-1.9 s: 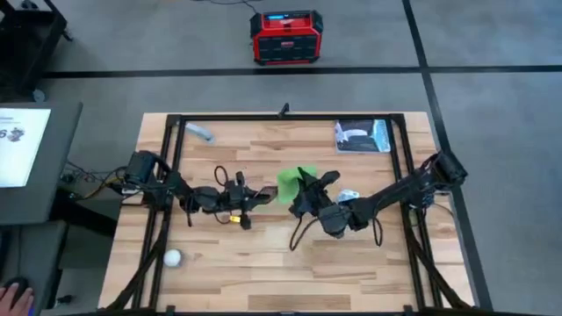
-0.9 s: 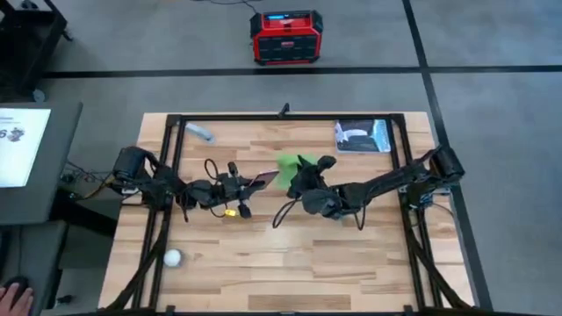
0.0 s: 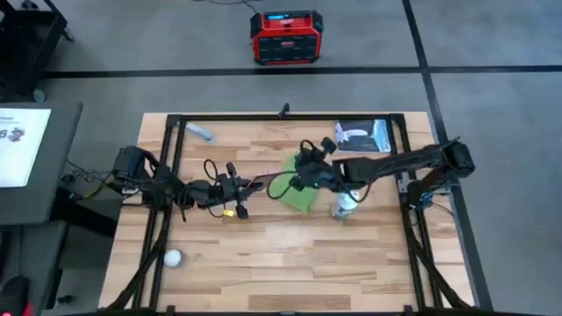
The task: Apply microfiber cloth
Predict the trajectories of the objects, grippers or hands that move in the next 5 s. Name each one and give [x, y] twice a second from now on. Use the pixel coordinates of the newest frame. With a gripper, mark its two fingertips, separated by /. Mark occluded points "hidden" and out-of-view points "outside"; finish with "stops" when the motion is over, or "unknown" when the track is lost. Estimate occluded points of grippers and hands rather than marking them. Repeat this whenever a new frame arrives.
pink smartphone: [262, 181] [260, 182] [261, 184] [256, 197] [268, 219] [254, 219] [242, 219] stops
spray can with straw: [345, 205] [345, 205] [345, 205] [345, 205] [345, 205] [345, 205] [346, 204] [350, 194] [355, 185] stops
left gripper: [263, 182]/[263, 185] [261, 183]/[262, 186] [262, 185]/[263, 189] [261, 197]/[263, 201] [270, 215]/[268, 218] [256, 213]/[255, 217] [246, 215]/[244, 219] [247, 212]/[245, 216] [247, 209]/[246, 213] [247, 211]/[246, 214] [247, 216]/[245, 219]
right gripper: [296, 158]/[303, 156] [332, 133]/[334, 131] [348, 193]/[349, 190] [332, 238]/[333, 235] [320, 241]/[321, 238] [308, 231]/[309, 228] [299, 220]/[301, 219] [318, 209]/[322, 207] [336, 198]/[342, 195] [328, 211]/[332, 209] [301, 241]/[302, 239]

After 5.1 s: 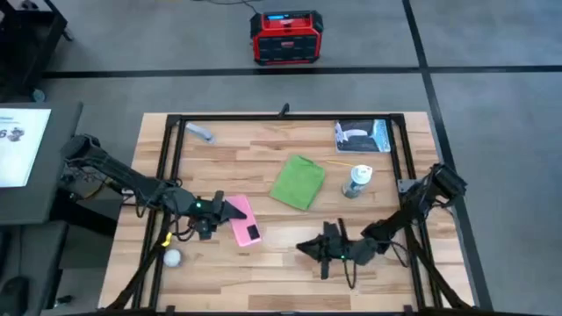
pink smartphone: [242, 220] [244, 215] [244, 233] [250, 239] [255, 240] [258, 238] [260, 235] [261, 232] [260, 231] [247, 231] [247, 230]
left gripper: [247, 217]/[245, 219] [249, 210]/[247, 213] [249, 231]/[247, 233] [256, 237]/[254, 240] [260, 239]/[258, 241] [263, 236]/[261, 239] [266, 233]/[264, 236] [267, 230]/[265, 234] [265, 228]/[263, 232] [252, 225]/[250, 229] [251, 225]/[249, 228]
right gripper: [296, 248]/[296, 245] [285, 238]/[284, 235] [278, 233]/[277, 230] [268, 237]/[266, 231] [266, 239]/[266, 232] [266, 239]/[268, 231] [266, 237]/[269, 230] [266, 235]/[269, 229] [264, 234]/[269, 228] [267, 235]/[268, 232] [265, 235]/[265, 232]

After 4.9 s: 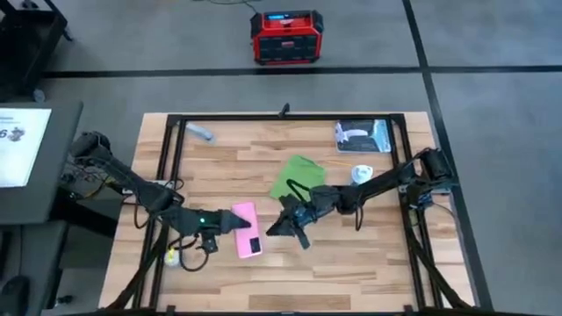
left gripper: [251, 225]/[249, 228] [251, 225]/[249, 229] [250, 225]/[248, 229] [249, 224]/[248, 228] [249, 223]/[248, 226] [252, 219]/[250, 223] [251, 219]/[249, 223] [252, 214]/[249, 219] [253, 215]/[250, 219] [254, 215]/[250, 220] [252, 208]/[248, 217]
right gripper: [266, 235]/[266, 233] [263, 233]/[262, 227] [258, 232]/[258, 224] [255, 232]/[256, 223] [255, 228]/[256, 219] [254, 231]/[257, 220] [250, 227]/[250, 224] stops

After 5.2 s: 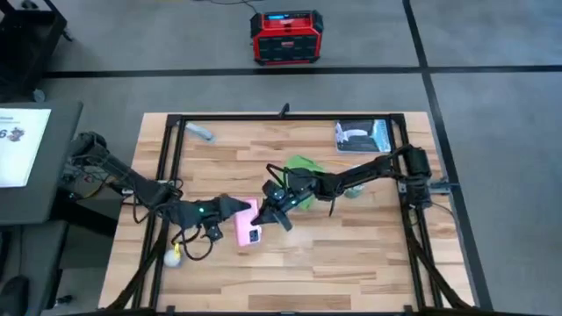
pink smartphone: [248, 222] [251, 224] [261, 201] [270, 178] [281, 159] [301, 153] [324, 129] [345, 123] [350, 124] stops
left gripper: [251, 205]/[247, 215] [236, 191]/[233, 197] [235, 189]/[233, 197] [234, 187]/[233, 196] [233, 186]/[234, 195] [236, 187]/[237, 196] [241, 182]/[242, 191] [250, 177]/[251, 185] [272, 175]/[272, 183] [297, 173]/[296, 181] [321, 171]/[320, 180]
right gripper: [251, 226]/[250, 223] [255, 226]/[254, 224] [264, 204]/[263, 201] [274, 181]/[273, 178] [286, 163]/[284, 159] [304, 160]/[303, 156] [326, 137]/[325, 134] [348, 131]/[346, 127] [353, 132]/[351, 129] stops

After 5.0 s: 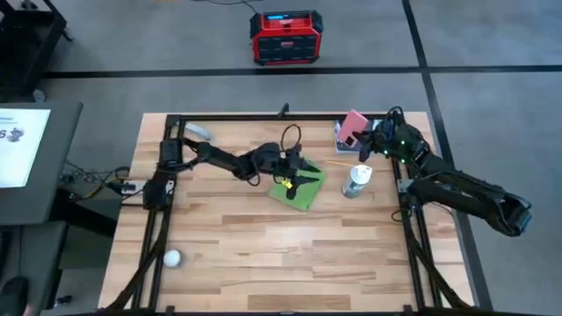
left gripper: [321, 171]/[320, 180] [328, 165]/[327, 173] [329, 159]/[327, 167] [328, 156]/[326, 164] [326, 155]/[325, 164] [327, 157]/[326, 166] [328, 157]/[327, 165] [329, 161]/[328, 168] [329, 163]/[328, 164] [328, 164]/[327, 167] [328, 167]/[327, 170]

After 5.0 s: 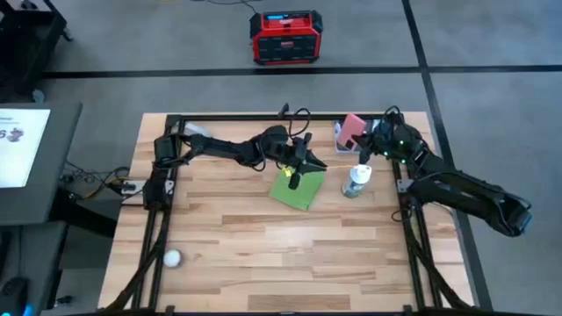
pink smartphone: [351, 133] [351, 133] [352, 132] [354, 129] [354, 127] [360, 120] [360, 122] [359, 125] [367, 127] [377, 127] [384, 126]
spray can with straw: [357, 181] [357, 181] [357, 181] [357, 181] [357, 181] [357, 181] [356, 183] [355, 186] [356, 197] stops
left gripper: [328, 167]/[327, 170] [328, 160]/[325, 170] [324, 169]/[321, 179] [339, 162]/[337, 174] [343, 157]/[342, 160] [346, 162]/[343, 165] [347, 169]/[344, 172] [349, 176]/[345, 178] [348, 193]/[345, 195] [352, 192]/[349, 194] [357, 183]/[355, 185]
right gripper: [353, 139]/[351, 135] [353, 139]/[351, 135] [354, 138]/[352, 134] [356, 136]/[354, 133] [356, 135]/[354, 132] [361, 128]/[359, 125] [361, 130]/[359, 127] [361, 133]/[359, 129] [369, 135]/[367, 131] [378, 136]/[376, 132] [384, 135]/[382, 132]

